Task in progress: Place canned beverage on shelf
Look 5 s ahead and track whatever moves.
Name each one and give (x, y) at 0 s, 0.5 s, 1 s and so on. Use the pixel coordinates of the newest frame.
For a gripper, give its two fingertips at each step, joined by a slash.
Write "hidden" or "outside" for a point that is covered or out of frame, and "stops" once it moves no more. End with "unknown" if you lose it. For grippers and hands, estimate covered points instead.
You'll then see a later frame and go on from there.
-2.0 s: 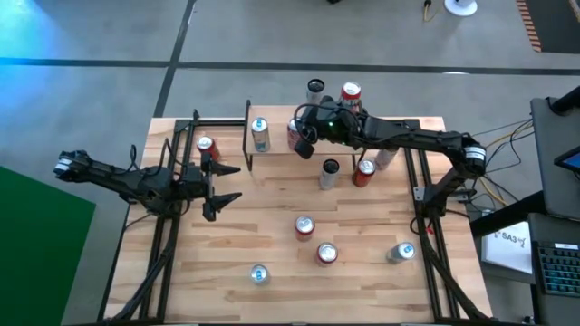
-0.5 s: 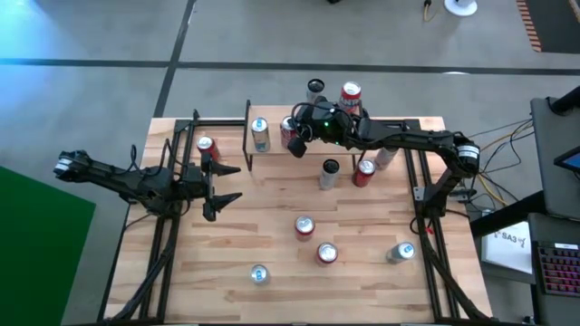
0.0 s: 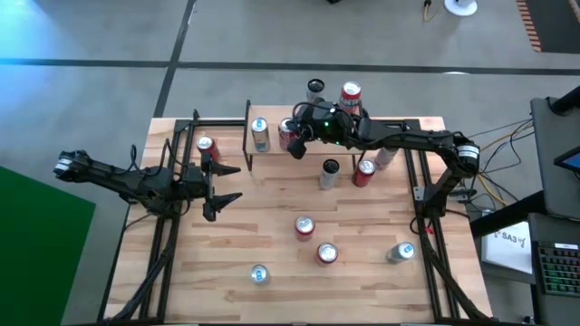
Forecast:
robot's left gripper: (241, 171)/(243, 193) (241, 171)/(243, 193) (240, 167)/(243, 189) (243, 164)/(247, 187) (247, 155)/(252, 179) (250, 136)/(254, 160) (253, 120)/(256, 141) (253, 120)/(255, 143) (252, 118)/(258, 141) (254, 115)/(261, 136) (259, 116)/(266, 137)
robot's right gripper: (286, 124)/(286, 124) (286, 122)/(286, 122) (288, 118)/(288, 118) (297, 126)/(297, 126) (312, 135)/(312, 134) stops

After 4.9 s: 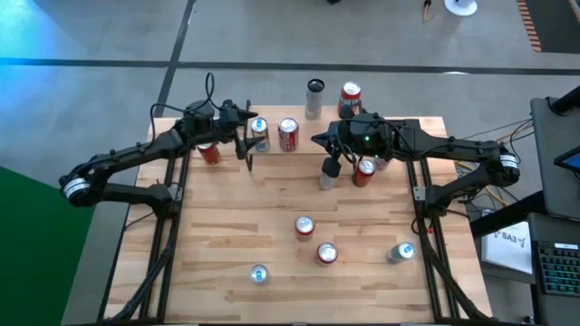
slim silver and blue can: (260, 135) (260, 135) (259, 129) (258, 120) (257, 110) (258, 102) stops
robot's left gripper: (258, 116)/(265, 137) (260, 118)/(266, 136) (260, 120)/(265, 133) (257, 111)/(263, 124) (256, 96)/(263, 108) (256, 88)/(263, 99) (254, 87)/(261, 97) (254, 86)/(262, 97) (253, 86)/(262, 98) (252, 85)/(261, 97) (248, 80)/(257, 93)

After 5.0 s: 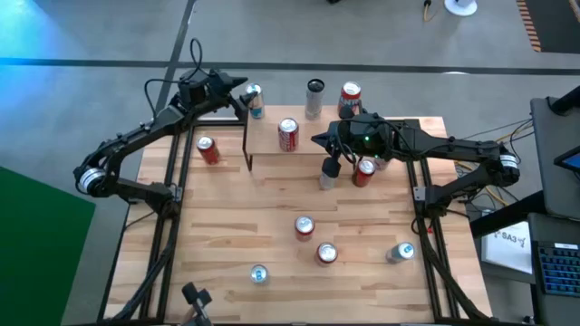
robot's left gripper: (248, 80)/(257, 93) (242, 83)/(250, 97) (251, 113)/(254, 130) (251, 141)/(248, 158) (254, 171)/(247, 189) (258, 193)/(251, 212) (262, 198)/(255, 218) stops
robot's right gripper: (311, 139)/(311, 139) (311, 139)/(311, 139) (312, 152)/(312, 152) (322, 178)/(322, 178) (340, 202)/(340, 202) (359, 216)/(359, 216) (355, 234)/(355, 234) (341, 249)/(341, 249) (333, 262)/(333, 262) (332, 260)/(332, 260) (329, 260)/(329, 249)

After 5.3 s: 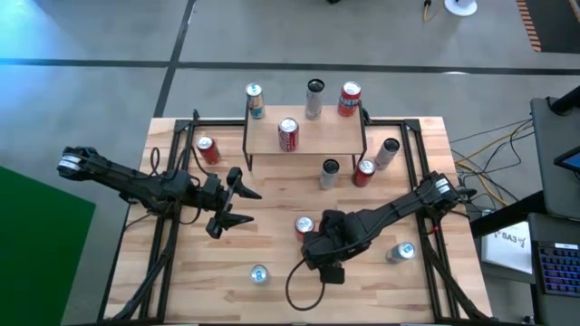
red cola can: hidden hidden hidden hidden hidden hidden (314, 228) (311, 194) (315, 165) (322, 142) (328, 128)
robot's left gripper: (262, 199)/(255, 219) (262, 199)/(255, 219) (262, 199)/(255, 219) (262, 199)/(255, 219) (262, 199)/(255, 219) (262, 199)/(255, 219) (262, 199)/(255, 219) (262, 198)/(255, 219) (262, 198)/(255, 219) (261, 196)/(255, 217) (260, 179)/(260, 200)
robot's right gripper: (324, 262)/(325, 239) (329, 263)/(330, 238) (326, 266)/(327, 242) (325, 262)/(326, 242) (326, 264)/(327, 246) (324, 257)/(326, 237) (319, 234)/(322, 215) (314, 199)/(317, 182) (317, 168)/(322, 152) (325, 143)/(331, 128) (330, 129)/(339, 115)

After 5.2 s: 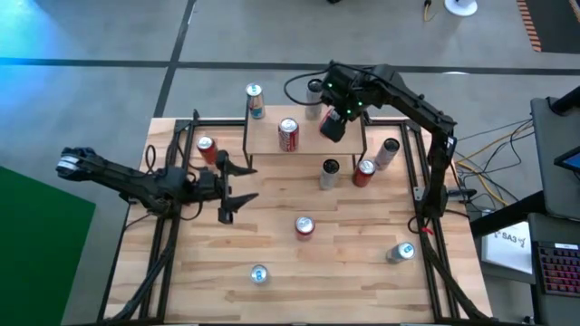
red cola can: (331, 122) (335, 124) (340, 126) (337, 127) (330, 127) (337, 123) (345, 125) stops
robot's left gripper: (257, 172)/(259, 193) (251, 163)/(255, 184) (246, 156)/(251, 178) stops
robot's right gripper: (330, 127)/(340, 113) (333, 130)/(342, 116) (338, 132)/(346, 119) (337, 129)/(346, 117) (332, 128)/(341, 117) (336, 127)/(347, 115) (345, 132)/(355, 119) stops

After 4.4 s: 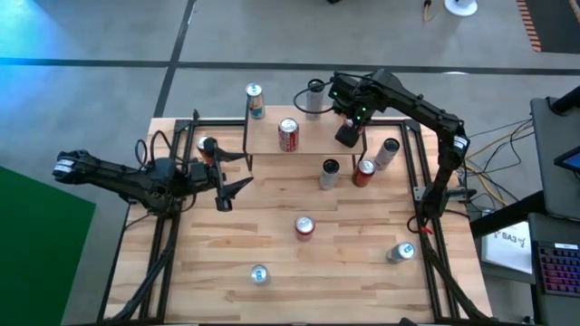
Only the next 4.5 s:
robot's right gripper: (348, 136)/(358, 120) (348, 135)/(358, 119) (346, 132)/(357, 116) (346, 131)/(358, 116) (346, 122)/(359, 107) (344, 113)/(358, 97) (348, 119)/(356, 110) (359, 131)/(360, 131) (352, 140)/(352, 140) (351, 146)/(351, 146)

